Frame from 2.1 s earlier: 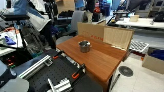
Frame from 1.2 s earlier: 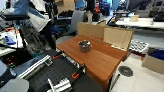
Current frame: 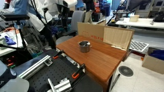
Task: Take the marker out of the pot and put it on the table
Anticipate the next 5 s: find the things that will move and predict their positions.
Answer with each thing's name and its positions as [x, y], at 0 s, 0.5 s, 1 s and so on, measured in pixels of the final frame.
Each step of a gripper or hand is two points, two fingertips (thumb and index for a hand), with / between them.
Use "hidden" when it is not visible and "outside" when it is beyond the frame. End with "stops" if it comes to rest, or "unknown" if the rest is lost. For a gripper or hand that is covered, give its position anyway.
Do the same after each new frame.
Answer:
gripper: [66, 29]/[66, 22] [71, 33]/[74, 25] [74, 38]/[79, 31] [78, 44]/[84, 37] [82, 43]/[87, 37] [82, 45]/[88, 40] [84, 47]/[88, 44] [83, 47]/[88, 43] [84, 47]/[88, 43] [85, 47]/[86, 46] [85, 47]/[86, 46]

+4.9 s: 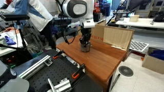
black and white marker: [86, 45] [85, 45] [86, 45] [86, 45] [86, 45] [85, 45] [85, 45] [85, 45] [85, 45] [86, 40] [90, 34]
human hand: [8, 30]/[4, 31] [8, 30]/[4, 31] [8, 30]/[4, 31] [8, 30]/[4, 31] [9, 30]/[5, 31] [24, 25]/[22, 26] [21, 32]/[20, 34] [22, 31]/[21, 32] [33, 27]/[31, 28] [35, 22]/[34, 23] outside
gripper: [85, 47]/[86, 46] [83, 47]/[87, 44] [83, 45]/[88, 40] [83, 43]/[88, 38] [83, 46]/[87, 42] [85, 45]/[86, 44] [85, 45]/[87, 44] [85, 45]/[87, 43] [85, 45]/[87, 44] [87, 38]/[88, 37] [90, 32]/[91, 30]

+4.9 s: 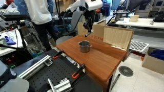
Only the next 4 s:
black and white marker: [89, 33] [94, 37] [99, 42] [102, 45] [102, 47] [101, 49] stops
gripper: [90, 32]/[91, 30] [95, 36]/[96, 34] [101, 42]/[102, 40] [105, 44]/[106, 42] [105, 49]/[106, 47] [104, 52]/[104, 50] [105, 52]/[105, 49] [107, 47]/[107, 40] [104, 36]/[106, 29]

